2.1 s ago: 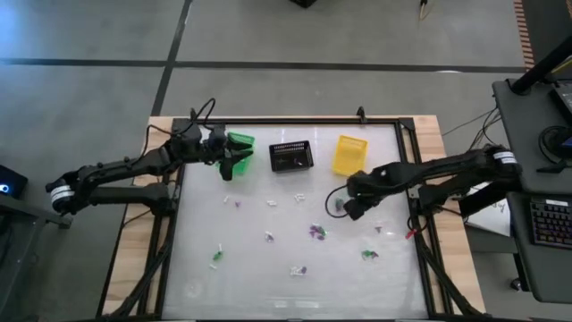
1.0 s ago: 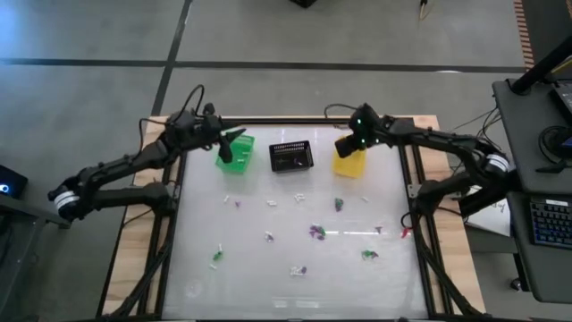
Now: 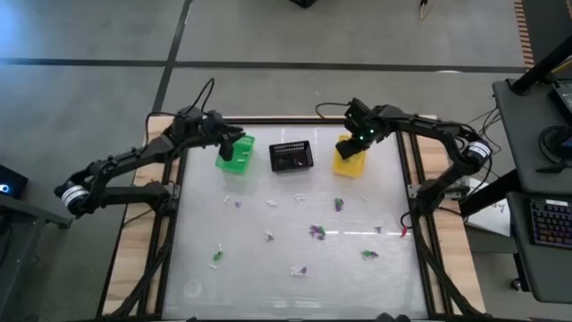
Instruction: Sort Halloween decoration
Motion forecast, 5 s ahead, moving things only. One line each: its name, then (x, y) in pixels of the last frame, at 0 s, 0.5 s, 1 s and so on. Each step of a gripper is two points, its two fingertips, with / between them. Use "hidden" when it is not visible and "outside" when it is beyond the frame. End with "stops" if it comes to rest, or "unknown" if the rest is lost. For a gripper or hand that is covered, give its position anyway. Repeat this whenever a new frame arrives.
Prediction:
small purple decoration: (238, 204) hidden hidden hidden (238, 204) (238, 204) hidden hidden (273, 164) hidden hidden
robot's left gripper: (244, 132)/(245, 135) (256, 155)/(257, 159) (262, 181)/(262, 185) (240, 204)/(240, 208) (238, 193)/(239, 200) (236, 195)/(238, 204) (236, 200)/(238, 207) (240, 203)/(240, 203) (270, 170)/(270, 170) (282, 155)/(282, 156) (281, 154)/(282, 158)
robot's right gripper: (349, 152)/(349, 152) (335, 149)/(335, 149) (328, 165)/(328, 165) (325, 173)/(325, 173) (319, 173)/(319, 173) stops

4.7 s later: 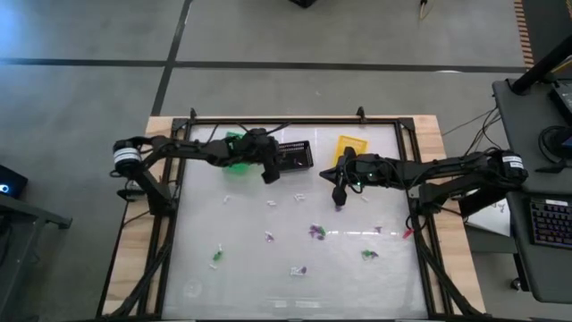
small white bone: (365, 199) (365, 199) hidden hidden hidden hidden hidden (298, 163) (265, 142) (244, 144) (243, 150)
robot's left gripper: (282, 155)/(282, 157) (281, 155)/(282, 159) (274, 178)/(274, 184) (262, 177)/(262, 182) (261, 175)/(261, 180) (261, 175)/(262, 181) (261, 172)/(261, 177) (244, 144)/(247, 148) (221, 135)/(224, 139) (217, 137)/(220, 142) (218, 139)/(221, 143)
robot's right gripper: (319, 175)/(319, 174) (320, 176)/(320, 176) (351, 193)/(352, 193) (365, 196)/(366, 195) (363, 200)/(368, 195) (364, 201)/(364, 201) (351, 192)/(351, 192) (292, 161)/(292, 161) (263, 141)/(263, 141) (243, 143)/(243, 143) (241, 146)/(241, 144)

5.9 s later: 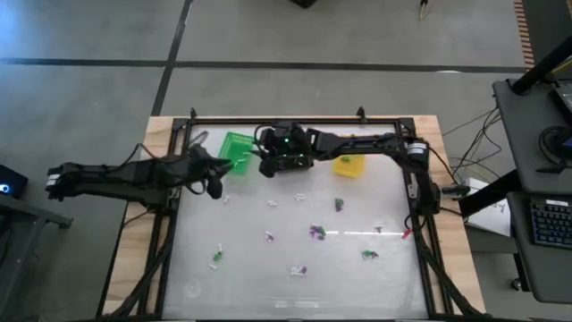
robot's left gripper: (232, 163)/(234, 166) (226, 194)/(229, 196) (223, 197)/(227, 200) (225, 198)/(228, 201) (231, 199)/(231, 199) (241, 157)/(241, 157) (237, 147)/(237, 147) (235, 147)/(239, 149) (247, 146)/(250, 150) (260, 150)/(263, 155) (261, 148)/(264, 153)
robot's right gripper: (252, 151)/(254, 144) (264, 159)/(265, 152) (264, 160)/(265, 153) (265, 161)/(265, 155) (270, 167)/(270, 161) (282, 174)/(282, 169) (283, 175)/(284, 170) (283, 176)/(284, 170) (306, 187)/(308, 183) (341, 213)/(344, 209) (378, 228)/(382, 225)

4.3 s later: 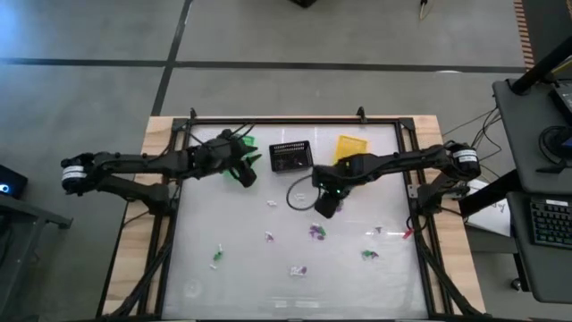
small purple decoration: (378, 229) (378, 229) hidden hidden hidden hidden hidden hidden hidden hidden (335, 186)
robot's right gripper: (327, 202)/(330, 198) (362, 223)/(366, 220) (380, 230)/(385, 228) (375, 230)/(379, 229) (375, 228)/(375, 228) (362, 222)/(362, 222) (359, 222)/(359, 220) (361, 231)/(362, 220) (362, 227)/(362, 226) (362, 222)/(362, 222) (342, 197)/(342, 197)

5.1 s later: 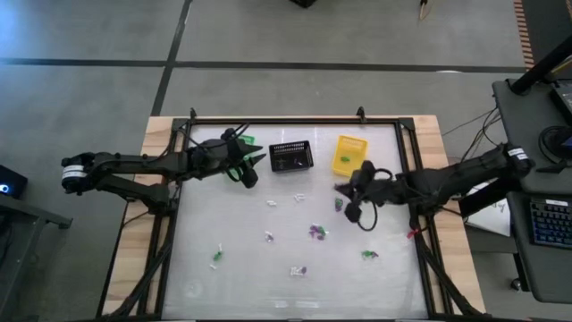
small purple decoration: (335, 186) (308, 144) hidden hidden (295, 160) stops
robot's left gripper: (263, 148)/(265, 154) (263, 143)/(266, 148) (263, 142)/(266, 148) (264, 144)/(267, 149) (266, 154)/(268, 160) (267, 191)/(266, 197) (271, 207)/(270, 213) (272, 204)/(272, 210) (266, 202)/(266, 208) (269, 196)/(270, 202) (269, 195)/(269, 201)
robot's right gripper: (335, 187)/(335, 187) (309, 145)/(309, 145) (294, 148)/(294, 148) (290, 150)/(294, 146) (299, 161)/(302, 155) (317, 196)/(318, 190) (322, 215)/(322, 209) (313, 215)/(312, 209) stops

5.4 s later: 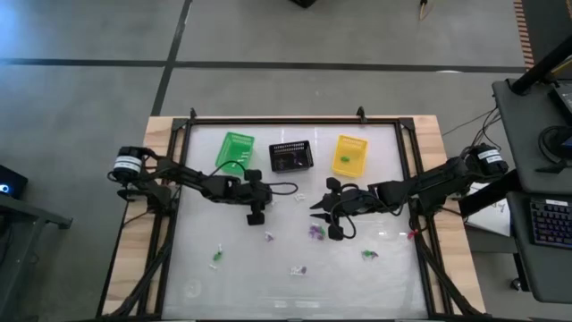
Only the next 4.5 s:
small white bone: (270, 203) (271, 201) (274, 192) (275, 185) (275, 182) (275, 182) (275, 182) (275, 182) (273, 182) (252, 166)
robot's left gripper: (268, 196)/(269, 201) (268, 198)/(268, 198) (272, 192)/(272, 192) (273, 184)/(273, 184) (273, 182)/(273, 182) (273, 182)/(273, 182) (273, 182)/(273, 182) (273, 182)/(273, 182) (273, 182)/(273, 182) (249, 165)/(249, 165)

